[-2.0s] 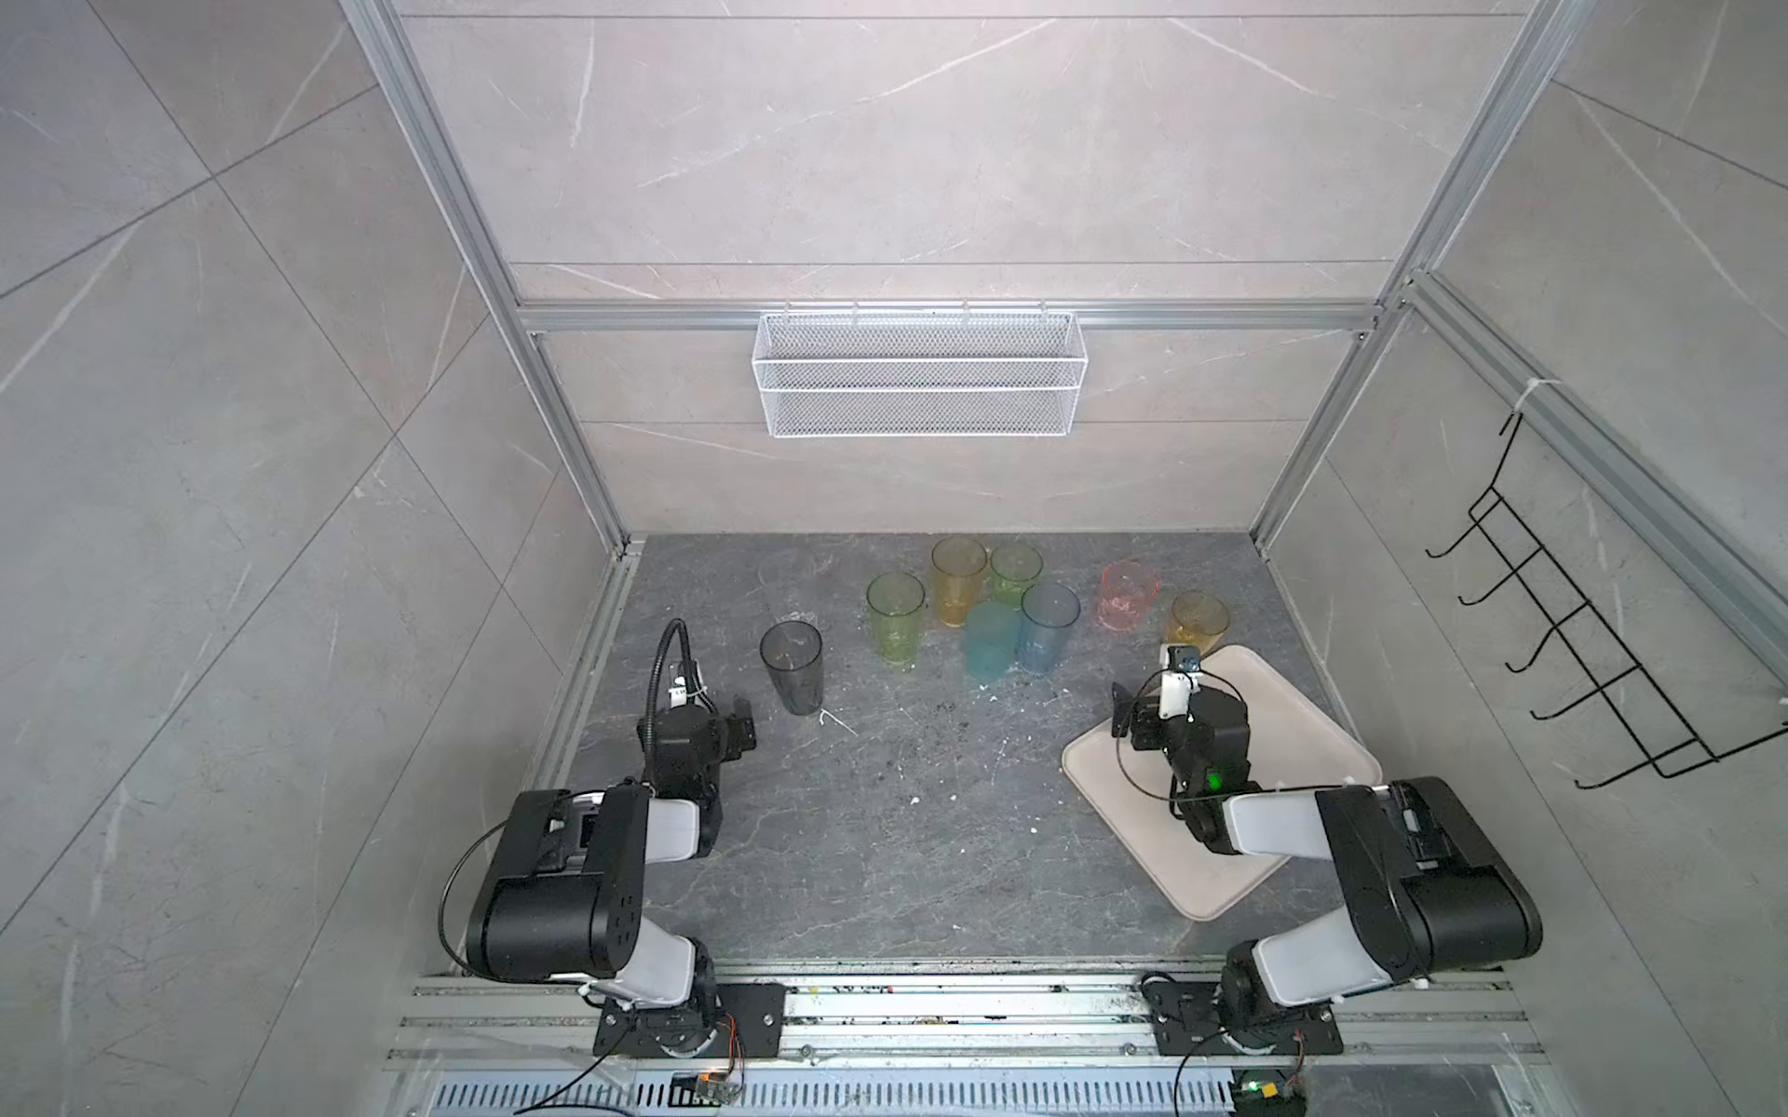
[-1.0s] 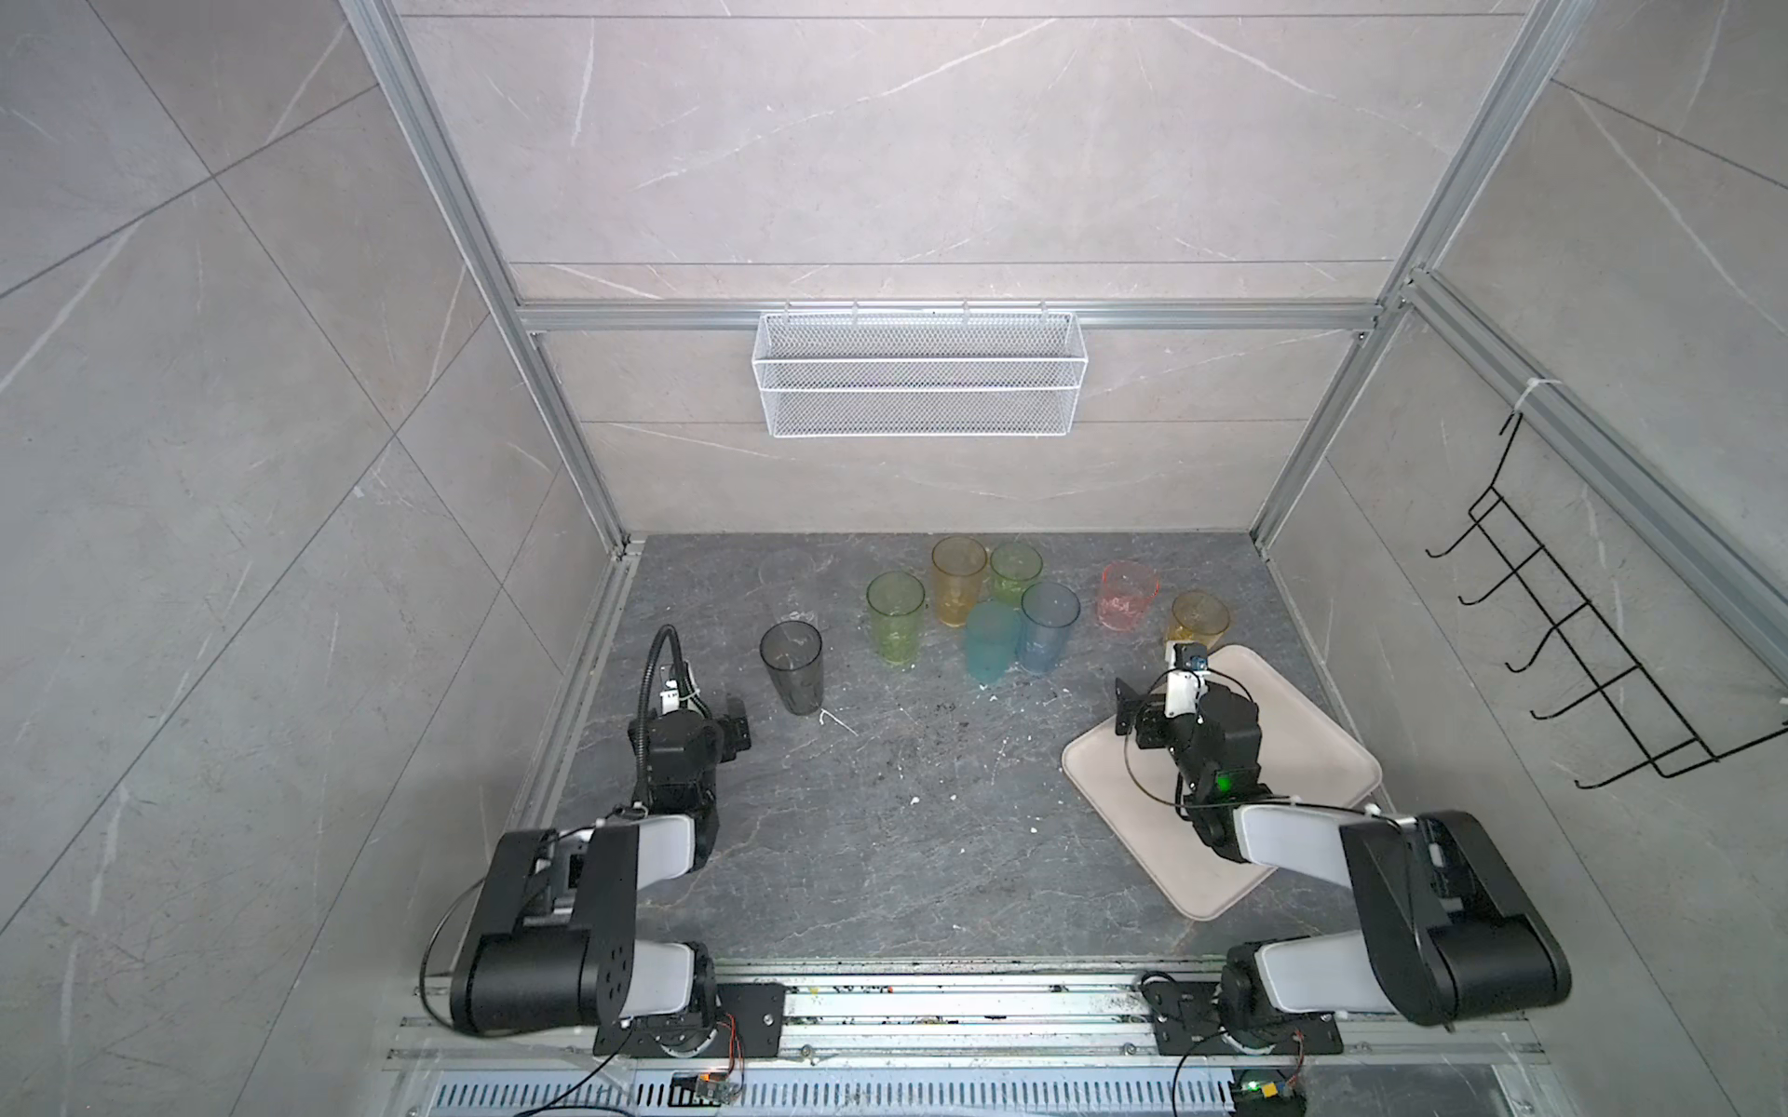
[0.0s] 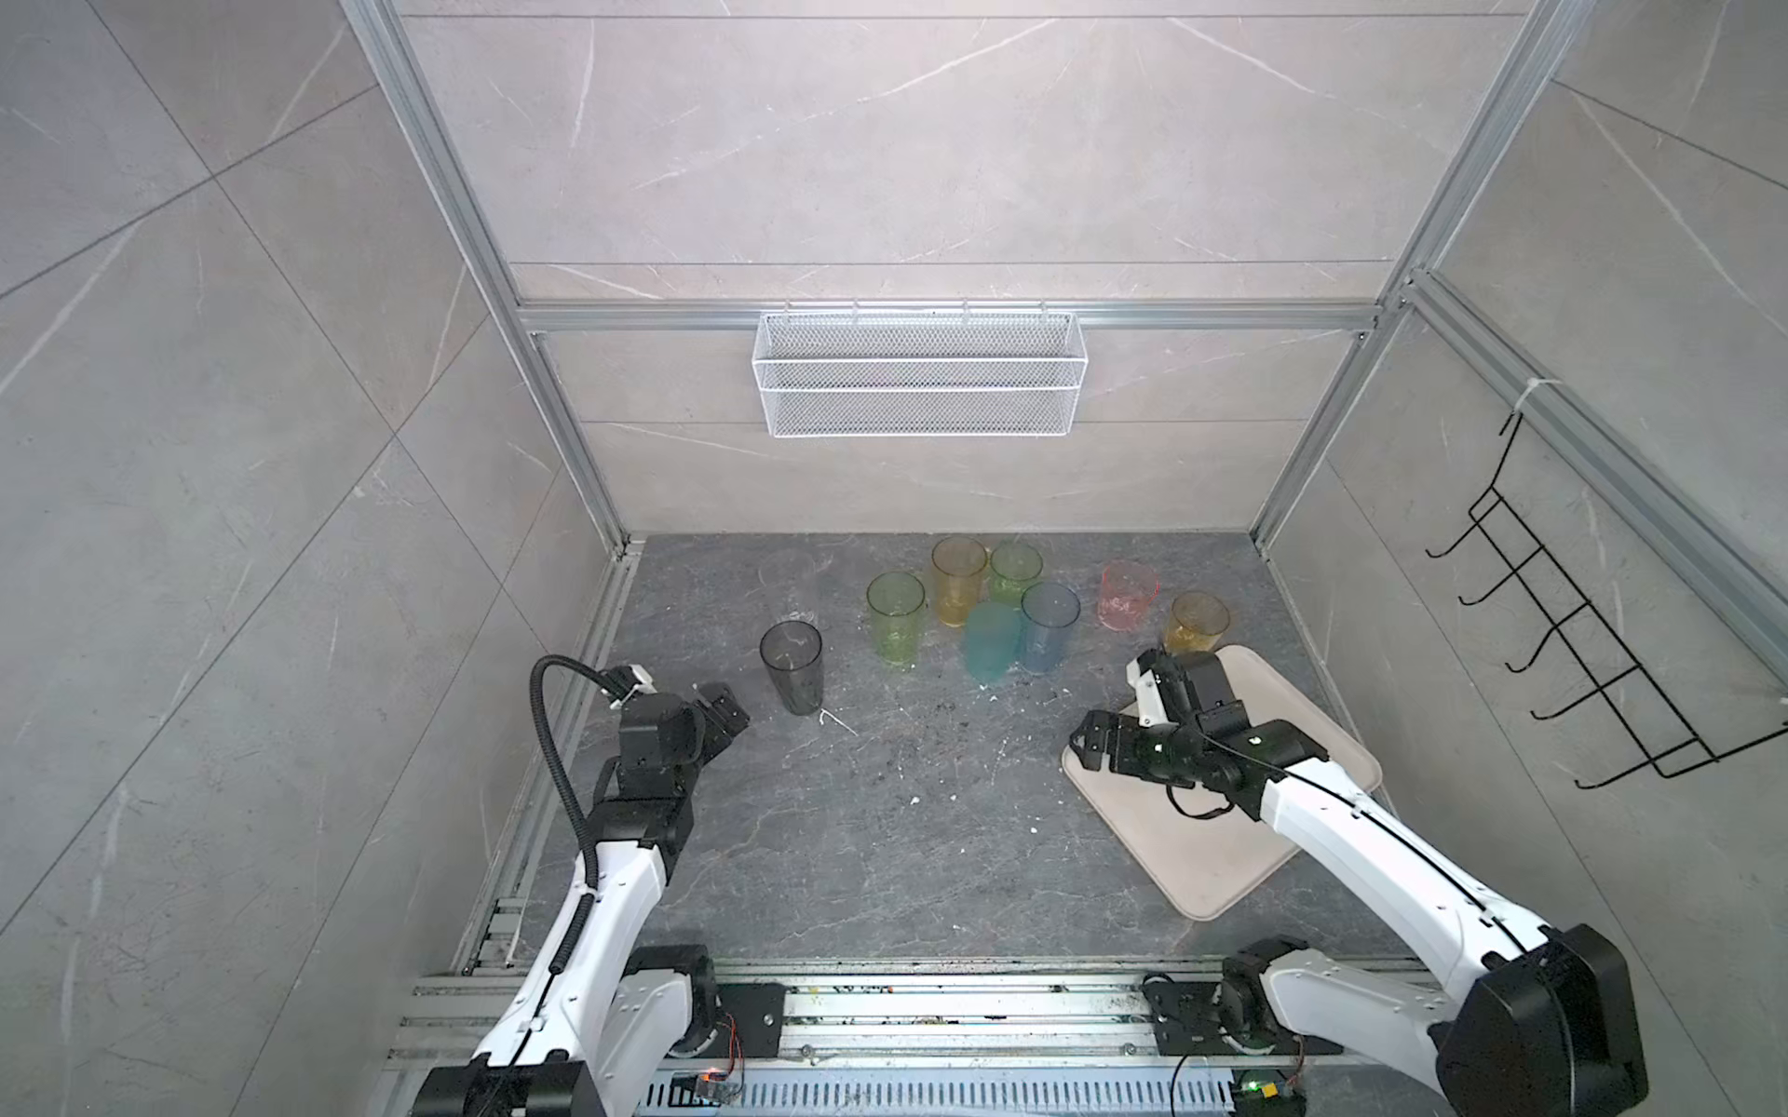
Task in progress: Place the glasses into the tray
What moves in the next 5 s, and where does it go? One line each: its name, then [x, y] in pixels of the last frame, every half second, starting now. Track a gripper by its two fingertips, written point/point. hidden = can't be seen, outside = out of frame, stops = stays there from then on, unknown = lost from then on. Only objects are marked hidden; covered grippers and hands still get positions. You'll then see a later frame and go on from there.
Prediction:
beige tray: [1221, 779] [1221, 779] [1221, 779] [1221, 799] [1221, 833] [1140, 827] [1080, 813] [1064, 810] stops
robot's left gripper: [673, 735]/[726, 689] [685, 736]/[737, 692] [689, 737]/[741, 692] [691, 738]/[742, 693] [692, 737]/[742, 693] [691, 739]/[742, 694] [691, 747]/[743, 703] [706, 742]/[757, 702] [788, 749]/[849, 731] [878, 774]/[933, 770] [908, 792]/[932, 790]
robot's right gripper: [1072, 742]/[1134, 755] [1076, 804]/[1134, 810] [1090, 821]/[1123, 826] [1096, 819]/[1104, 820] [1070, 814]/[1073, 814] [991, 802]/[993, 802] [924, 789]/[927, 789] [887, 747]/[914, 745] [951, 672]/[984, 666] [1019, 656]/[1055, 651] [1027, 666]/[1063, 663]

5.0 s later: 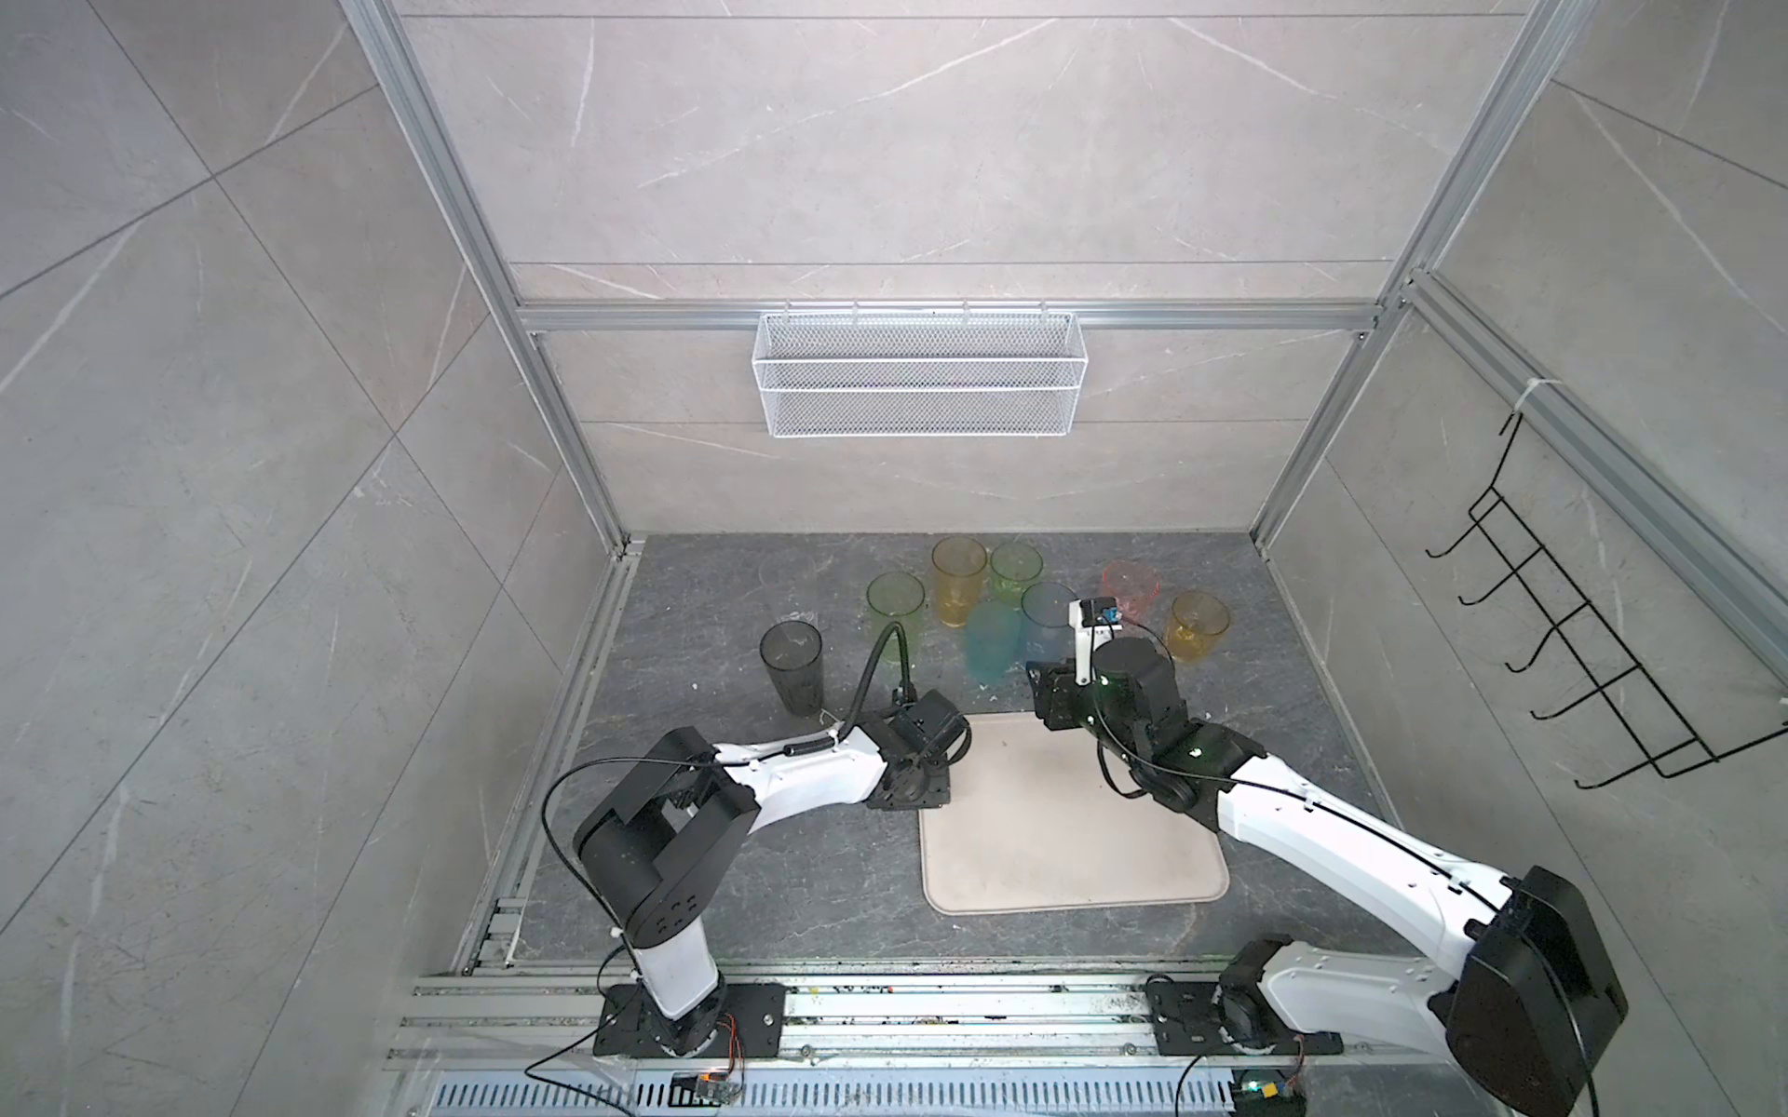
beige tray: [1064, 810] [1064, 810] [1042, 813] [1016, 816] stops
robot's left gripper: [908, 792]/[932, 790] [916, 795]/[924, 794] [897, 795]/[899, 795] [872, 796]/[874, 796] [856, 794]/[874, 794] [819, 722]/[867, 715] [728, 660]/[778, 635] [746, 662]/[789, 641] [753, 669]/[777, 658] [764, 671]/[769, 669] [761, 672]/[764, 670]

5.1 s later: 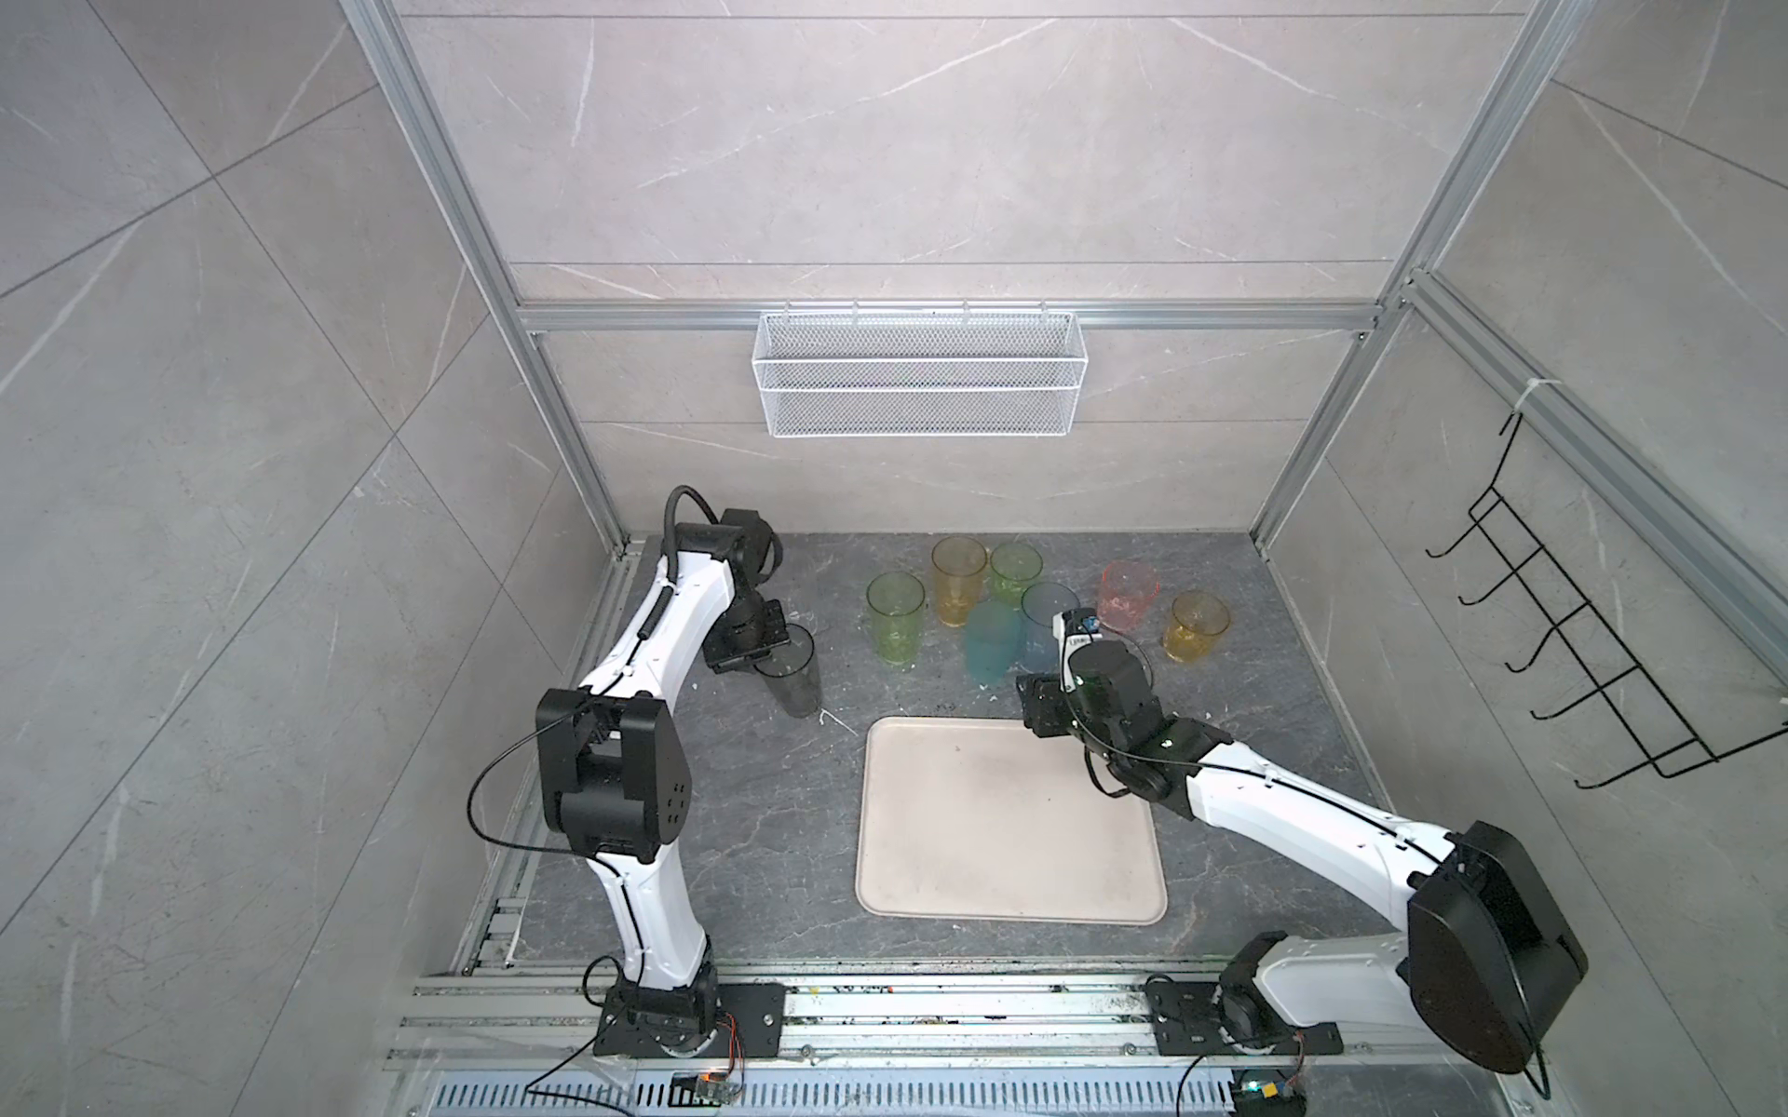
dark grey glass: [788, 667] [842, 685] [900, 715] stops
robot's left gripper: [761, 671]/[764, 670] [816, 682]/[820, 682] [869, 705]/[873, 705] [874, 707]/[878, 708] [871, 713]/[875, 713] [861, 713]/[886, 714] [848, 677]/[893, 678] [804, 631]/[851, 623] [762, 601]/[806, 583] [742, 583]/[781, 563] [746, 590]/[782, 571]

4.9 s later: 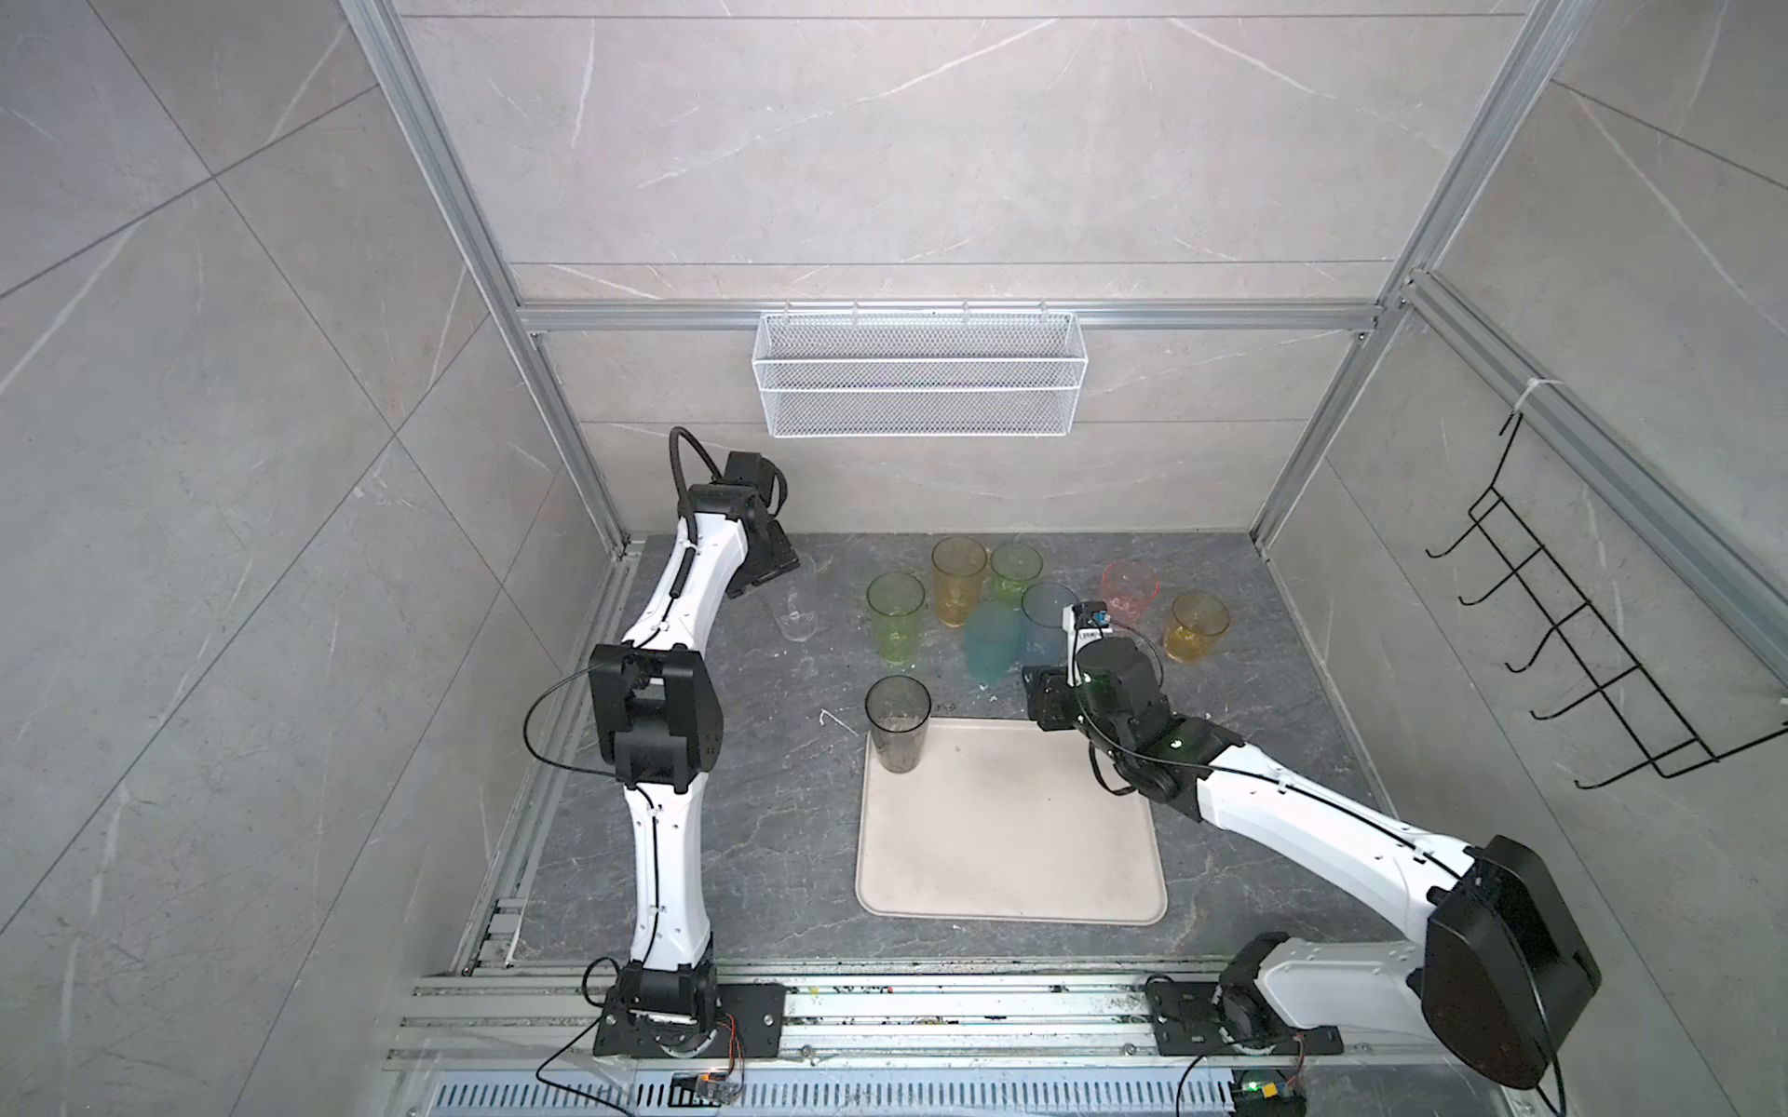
clear glass: [796, 598] [796, 598] [794, 598] [784, 599] [768, 610] [769, 664] [801, 733] [830, 795] [878, 802] [895, 792] [902, 787]
robot's left gripper: [746, 586]/[783, 567] [748, 595]/[773, 582] [759, 591]/[767, 587] [756, 599]/[759, 597] [737, 606]/[741, 605] [734, 668]/[738, 667] [764, 736]/[769, 735] [792, 801]/[797, 802] [850, 794]/[854, 795] [865, 784]/[869, 785] [872, 779]/[876, 780]

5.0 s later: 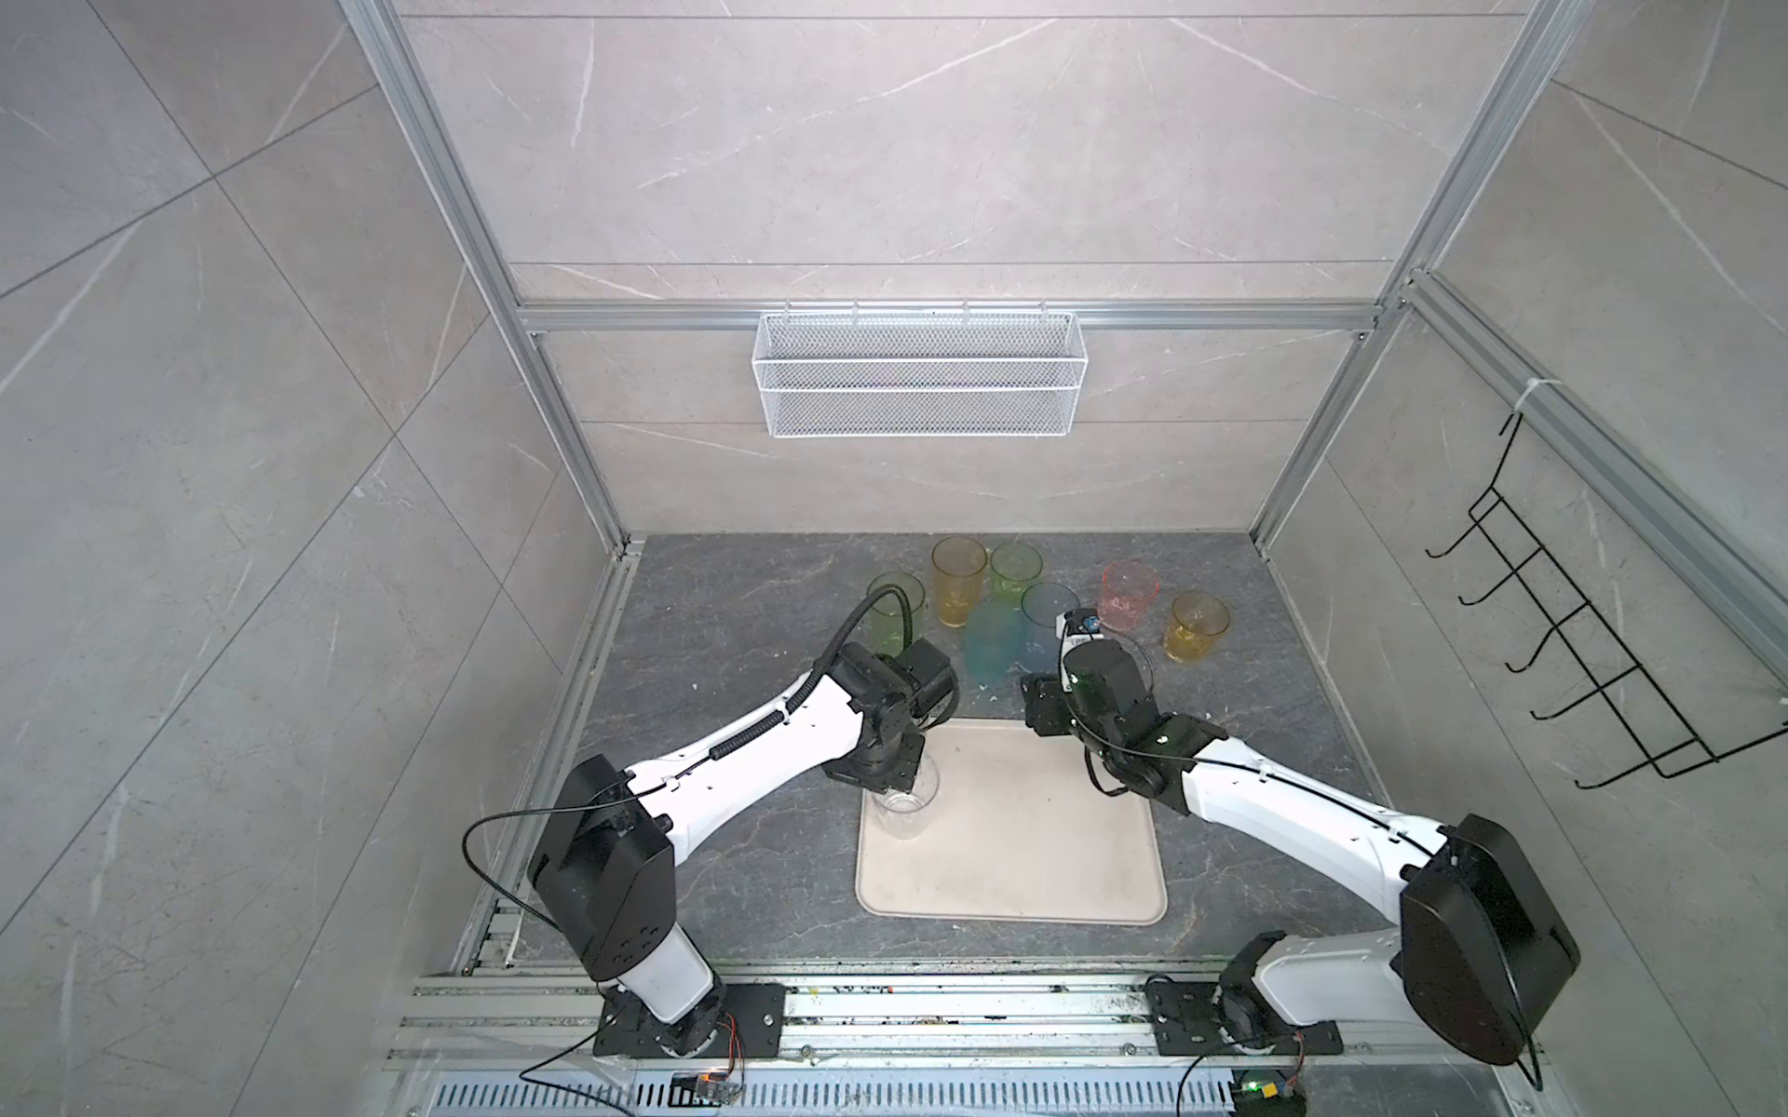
tall green glass: [897, 617] [897, 617] [897, 617] [897, 617] [897, 617] [897, 617] [897, 616] [897, 614] [897, 612] [897, 600] [894, 581]
robot's left gripper: [872, 779]/[876, 780] [864, 767]/[877, 770] [866, 738]/[887, 742] [829, 666]/[859, 665] [819, 623]/[846, 616] [847, 596]/[873, 589] [853, 581]/[878, 574] [861, 586]/[883, 579] stops

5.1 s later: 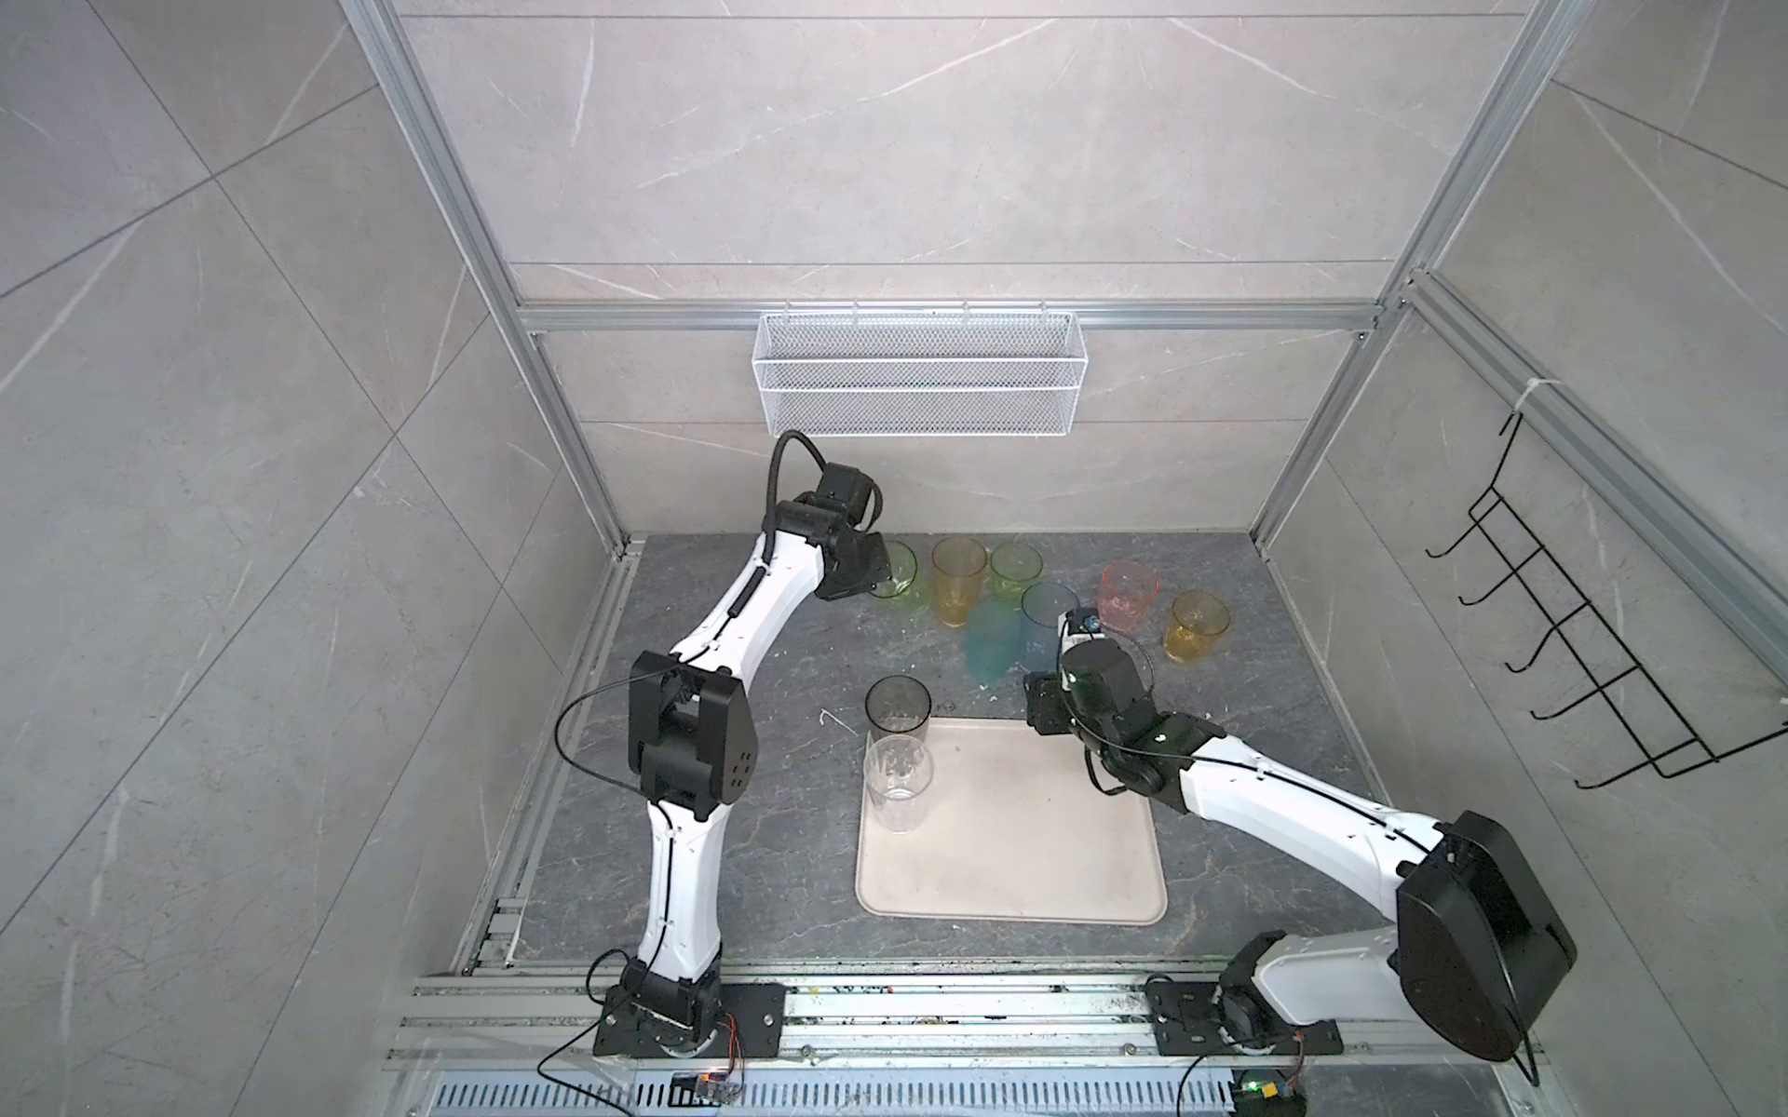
tall green glass: [894, 578] [890, 562] [905, 606] [935, 700] [928, 779] [899, 834] [895, 857] stops
robot's left gripper: [870, 581]/[873, 580] [860, 567]/[863, 566] [872, 604]/[876, 603] [899, 695]/[904, 696] [890, 769]/[895, 771] [858, 820]/[863, 822] [853, 847]/[857, 848] [857, 855]/[861, 855] [862, 855]/[866, 855] [864, 856]/[869, 856] [853, 848]/[882, 852]

